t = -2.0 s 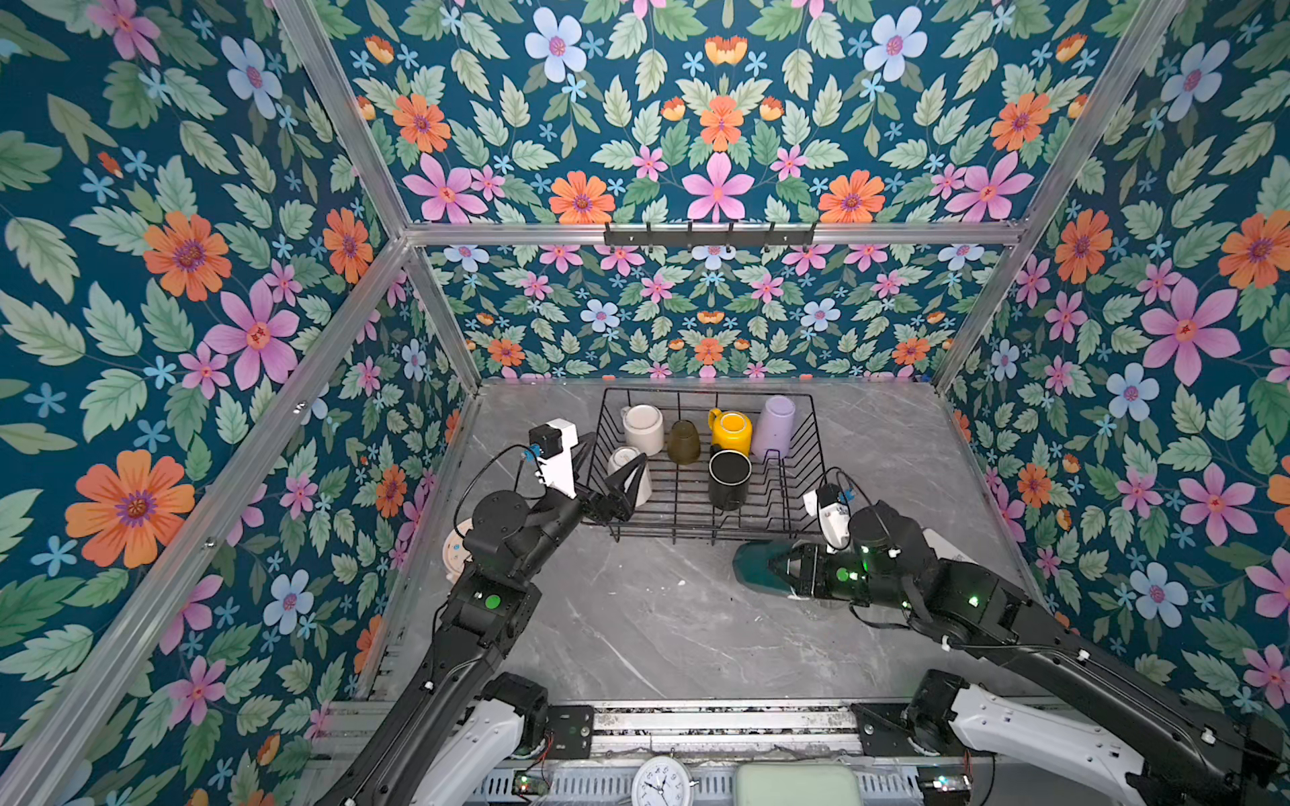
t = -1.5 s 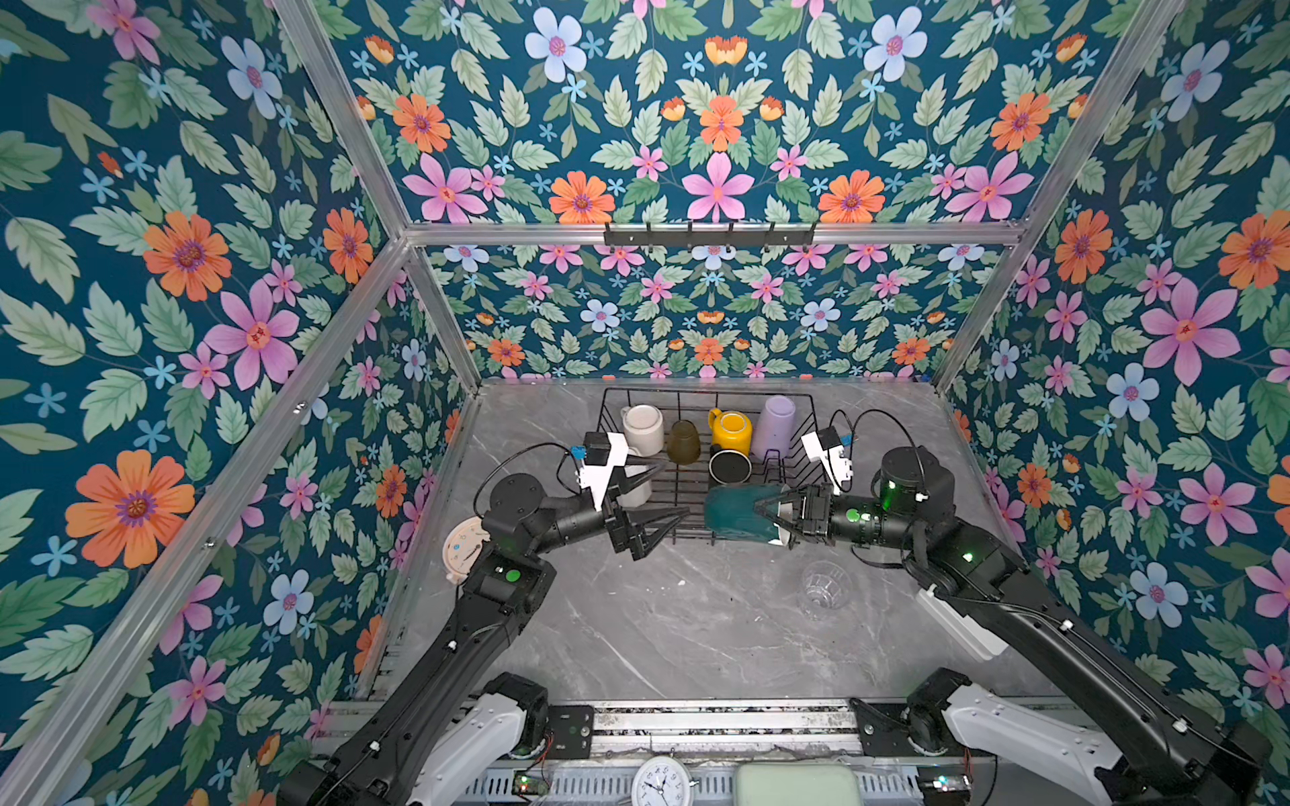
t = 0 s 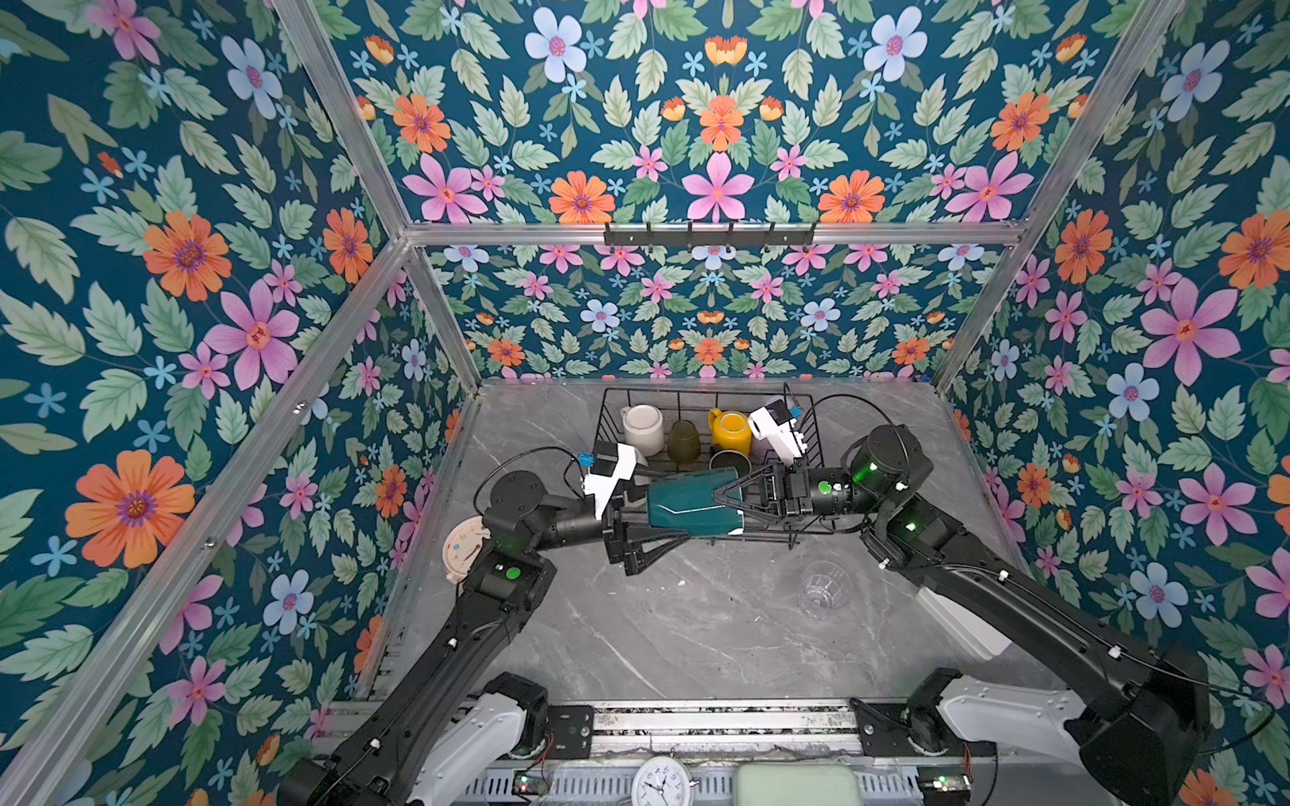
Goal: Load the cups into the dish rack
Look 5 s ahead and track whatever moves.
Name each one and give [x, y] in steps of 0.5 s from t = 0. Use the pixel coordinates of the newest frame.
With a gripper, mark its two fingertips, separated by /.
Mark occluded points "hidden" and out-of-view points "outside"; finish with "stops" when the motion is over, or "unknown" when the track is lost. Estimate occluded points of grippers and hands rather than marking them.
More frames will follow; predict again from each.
dark teal cup: [693, 502] [678, 504] [672, 503] [671, 502] [674, 499] [667, 453] [672, 448] [677, 443] [667, 461] [666, 473] [669, 477]
robot's left gripper: [678, 478]/[689, 531] [680, 484]/[688, 538] [681, 486]/[687, 534] [680, 484]/[686, 529] [679, 486]/[686, 529] [662, 446]/[686, 475] [646, 435]/[681, 445] [653, 440]/[691, 447] [654, 454]/[692, 461] [658, 464]/[695, 472] [657, 475]/[693, 483]
robot's right gripper: [715, 493]/[714, 495] [696, 494]/[695, 496] [692, 494]/[691, 495] [692, 491]/[691, 493] [714, 479]/[708, 486] [768, 482]/[783, 490] [793, 500]/[828, 510] [804, 514]/[845, 521] [808, 522]/[850, 528] stops

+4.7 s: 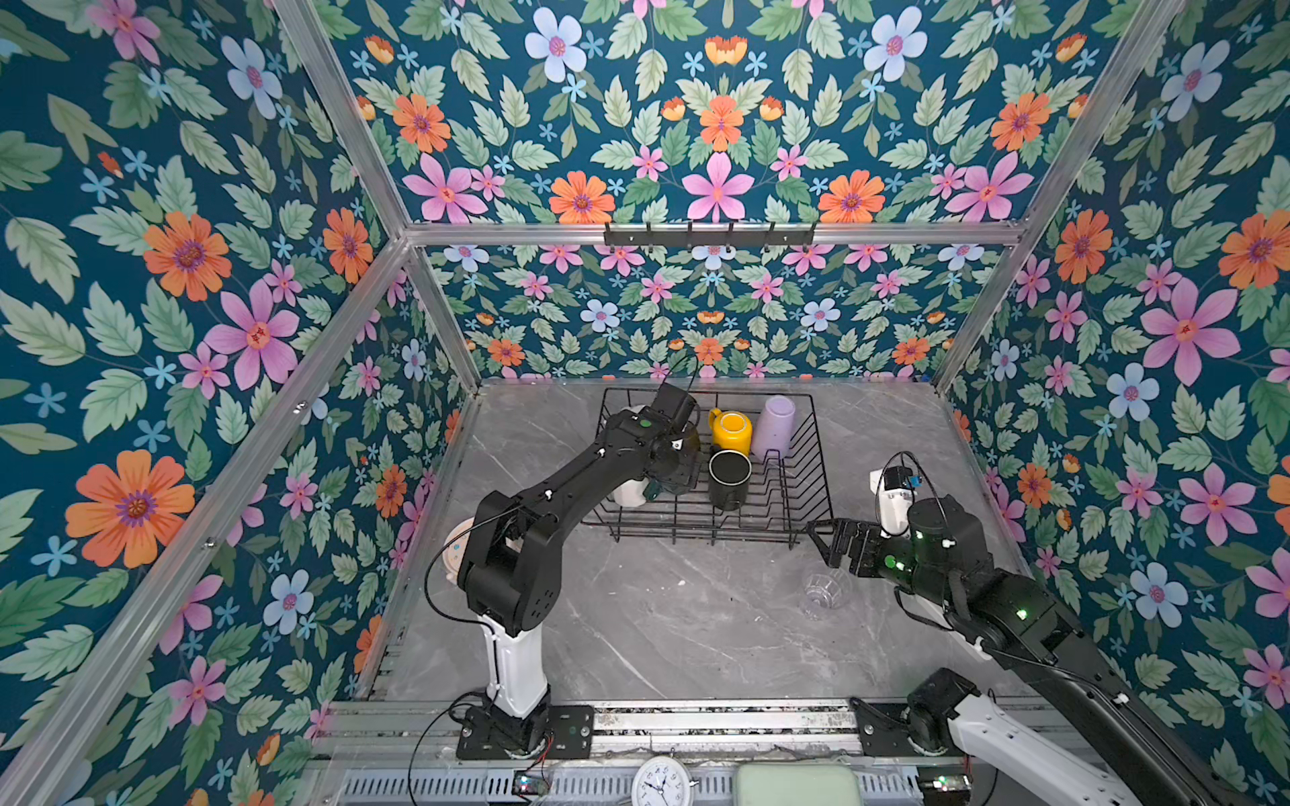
robot's left gripper: [657, 468]/[694, 476] [657, 476]/[693, 484] [658, 475]/[694, 482] [657, 475]/[696, 482] [653, 464]/[696, 471] [636, 429]/[683, 431] [699, 479]/[745, 489] [768, 554]/[806, 573] [791, 571]/[822, 587] [794, 580]/[817, 593] [797, 584]/[801, 586]
robot's right gripper: [807, 527]/[850, 532] [806, 528]/[849, 533] [805, 529]/[848, 534] [804, 529]/[848, 533] [805, 529]/[848, 533] [809, 529]/[856, 534] [841, 520]/[886, 541] [845, 533]/[889, 556] [847, 543]/[890, 566] stops

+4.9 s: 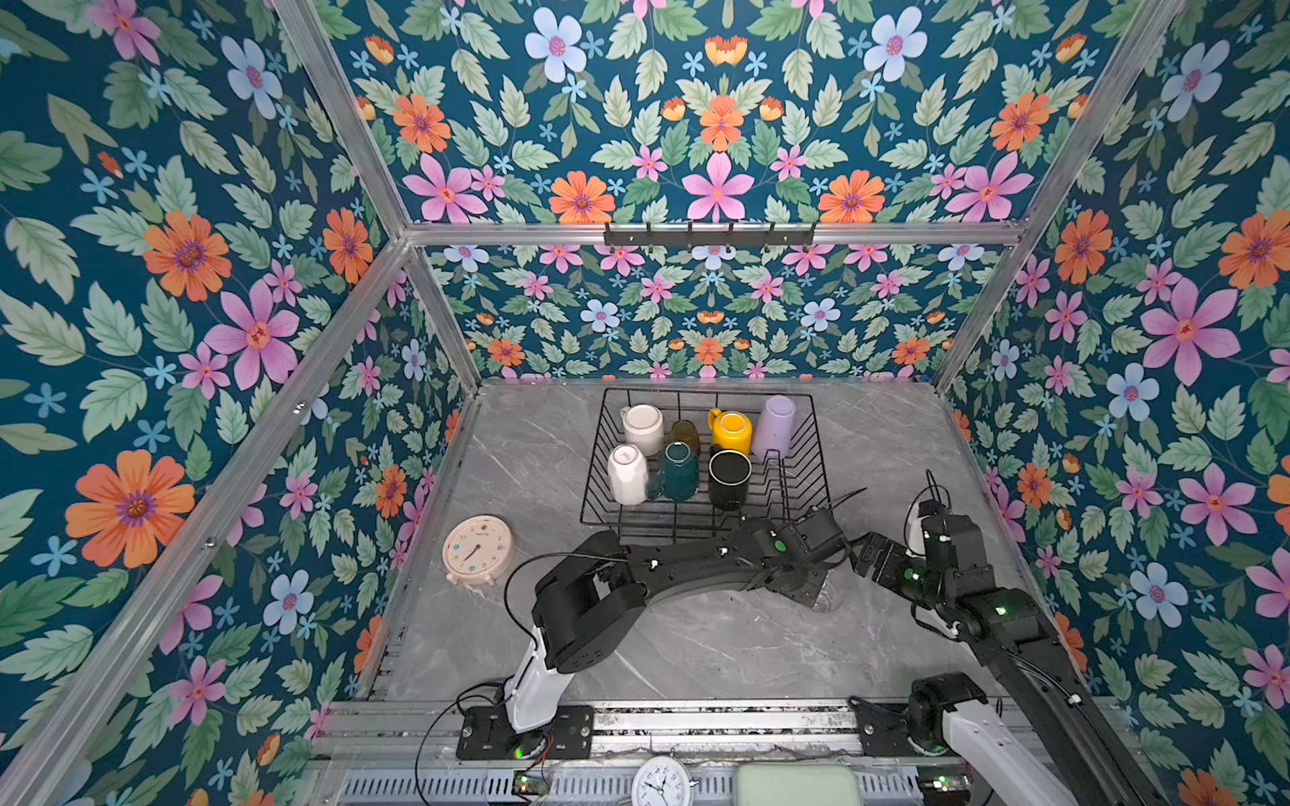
clear glass cup: [820, 592] [804, 596] [776, 549] [760, 514] [752, 504] stops
robot's left gripper: [796, 582]/[804, 586] [788, 587]/[790, 588] [742, 530]/[745, 531] [734, 501]/[735, 502] [736, 492]/[736, 492] stops
robot's right gripper: [847, 547]/[890, 570] [846, 547]/[890, 569] [839, 539]/[878, 559] [824, 517]/[844, 523] [817, 495]/[819, 499] [788, 496]/[790, 497] [764, 500]/[768, 501] [756, 504]/[755, 503] stops

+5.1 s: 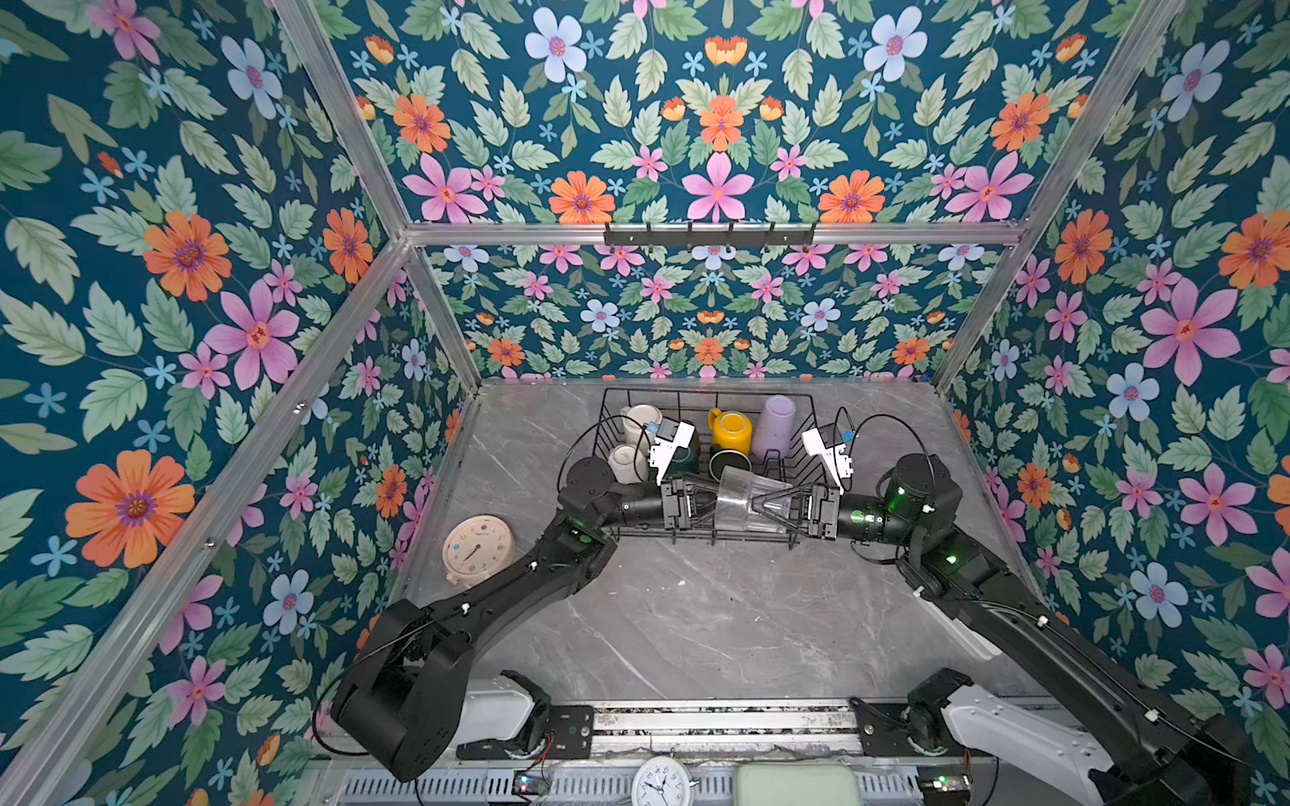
clear glass cup: [754, 502] [792, 492] [810, 480] [792, 471] [780, 471] stops
robot's left gripper: [736, 488]/[739, 494] [696, 468]/[717, 481] [604, 463]/[653, 469] [575, 476]/[628, 479] [559, 483]/[614, 485] [558, 483]/[613, 485] [555, 484]/[611, 485] [551, 482]/[608, 483] [523, 466]/[579, 458] [497, 513]/[549, 499] [495, 506]/[547, 493]
robot's right gripper: [754, 502]/[755, 503] [791, 493]/[802, 492] [800, 480]/[834, 479] [788, 465]/[824, 459] [774, 479]/[806, 472] [769, 484]/[800, 478] [765, 488]/[802, 480] [773, 477]/[820, 470] [827, 493]/[877, 498] [856, 504]/[908, 510] [854, 501]/[904, 504]

